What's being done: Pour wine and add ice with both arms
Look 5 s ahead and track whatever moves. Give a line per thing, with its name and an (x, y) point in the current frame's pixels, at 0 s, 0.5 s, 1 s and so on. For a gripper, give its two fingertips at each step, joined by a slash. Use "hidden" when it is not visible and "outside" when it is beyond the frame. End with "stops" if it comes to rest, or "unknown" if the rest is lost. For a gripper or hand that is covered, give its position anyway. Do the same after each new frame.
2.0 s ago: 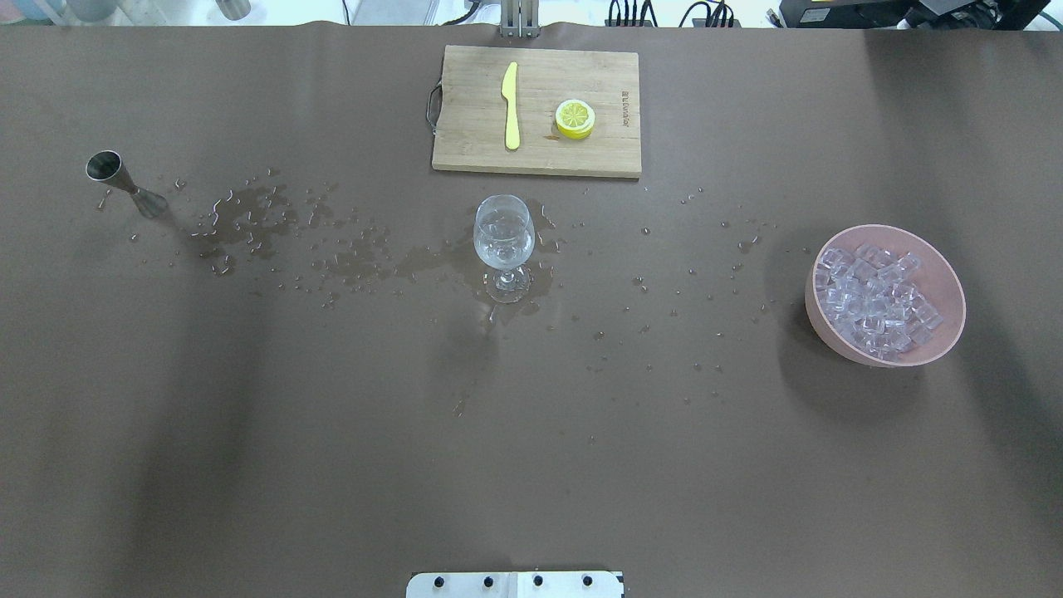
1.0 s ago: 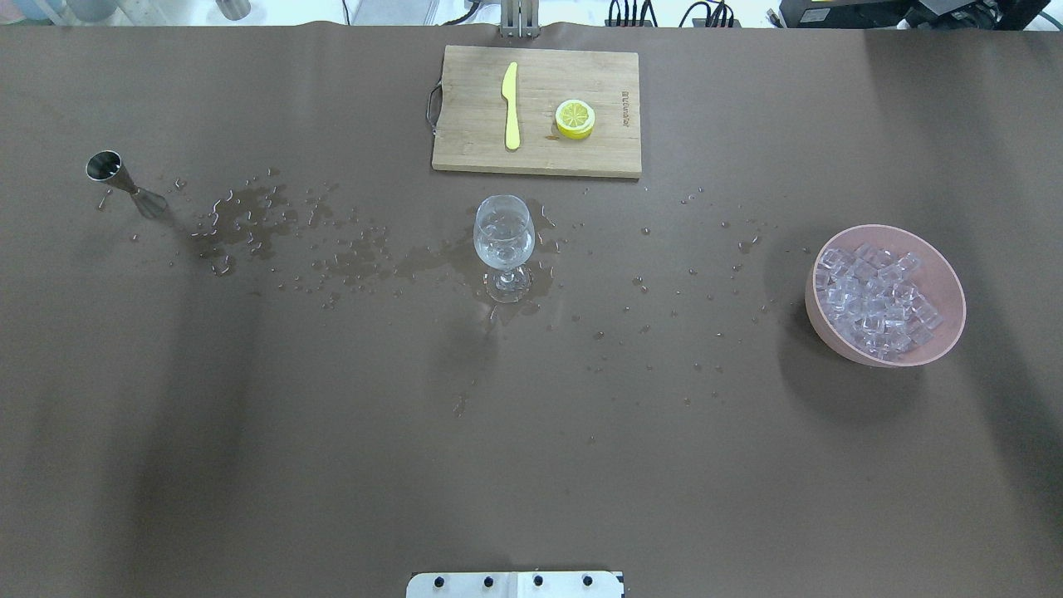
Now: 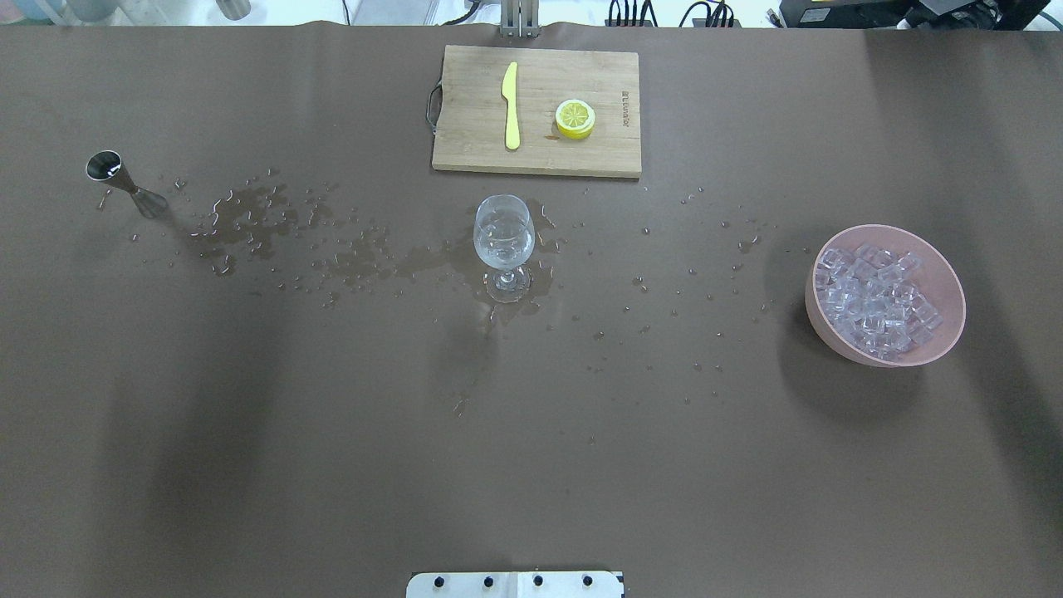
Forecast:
robot's left gripper: outside outside outside outside outside outside/(26, 199) (33, 199)/(79, 209) (74, 200)/(120, 209) (90, 187)/(136, 194) (110, 193)/(158, 201) (112, 189)/(159, 196)

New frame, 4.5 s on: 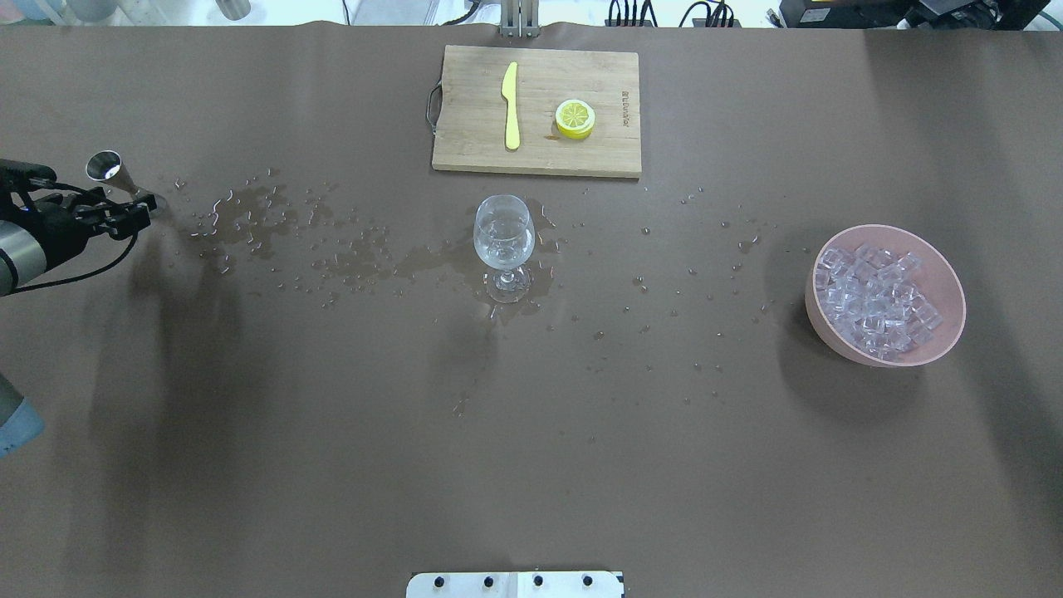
steel jigger: (128, 186) (128, 186) (128, 186) (128, 186) (129, 182) (139, 173) (181, 157) (263, 145) (375, 156) (431, 163) (432, 166)
robot's left gripper: (108, 193)/(155, 200) (112, 190)/(160, 197) (111, 182)/(156, 186) (121, 174)/(158, 175) (128, 176)/(146, 176) (140, 166)/(157, 166) (185, 142)/(203, 144) (291, 127)/(311, 132) (374, 141)/(395, 151) (416, 149)/(436, 163) (426, 152)/(442, 170)

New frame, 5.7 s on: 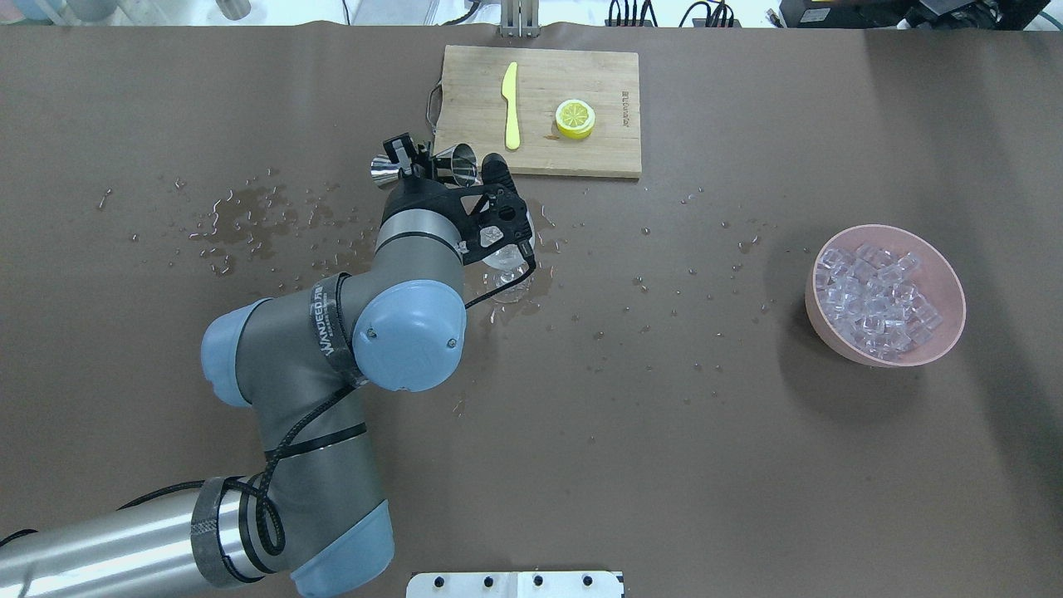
steel jigger: (425, 166) (427, 165) (430, 164) (436, 164) (442, 164) (354, 168) (255, 182) (156, 197) (103, 220) (99, 225) (93, 235)
robot's left gripper: (425, 146)/(435, 167) (427, 145)/(435, 167) (431, 146)/(435, 168) (433, 153)/(432, 176) (442, 141)/(451, 163) (395, 119)/(414, 135) (262, 128)/(283, 139) (157, 180)/(177, 187) (112, 208)/(129, 213) (107, 212)/(124, 216) (96, 217)/(125, 225)

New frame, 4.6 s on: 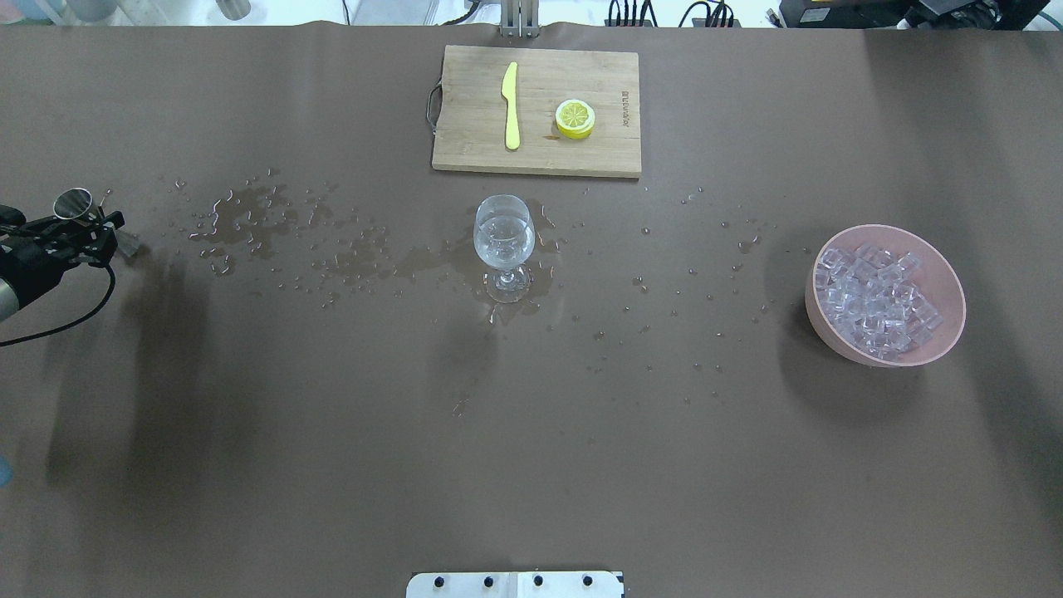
robot's left gripper: (106, 213)/(123, 217) (89, 216)/(129, 228) (72, 215)/(128, 231) (20, 216)/(79, 234) outside/(6, 195) outside stops
robot's right gripper: outside outside outside outside outside (995, 221)/(1059, 209) (927, 268)/(993, 257) (888, 287)/(945, 273) (842, 291)/(894, 283) (844, 300)/(894, 293) (850, 307)/(893, 301)

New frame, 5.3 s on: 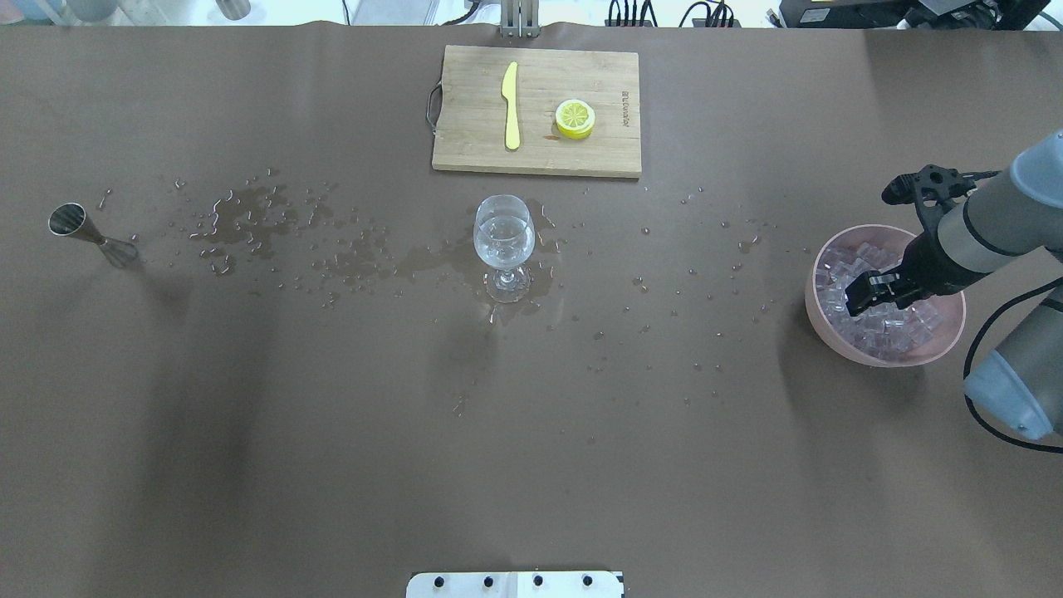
clear ice cube: (857, 306) (850, 288) (844, 271) (645, 203) (530, 194) (495, 198) (499, 220) (502, 235) stops
robot's right gripper: (854, 309)/(889, 304) (861, 308)/(878, 306) (800, 256)/(819, 254) (611, 202)/(633, 205) (492, 191)/(514, 196) (482, 204)/(503, 210) (479, 208)/(505, 215) (511, 207)/(582, 224) (744, 201)/(814, 204) (958, 227)/(1023, 209) outside

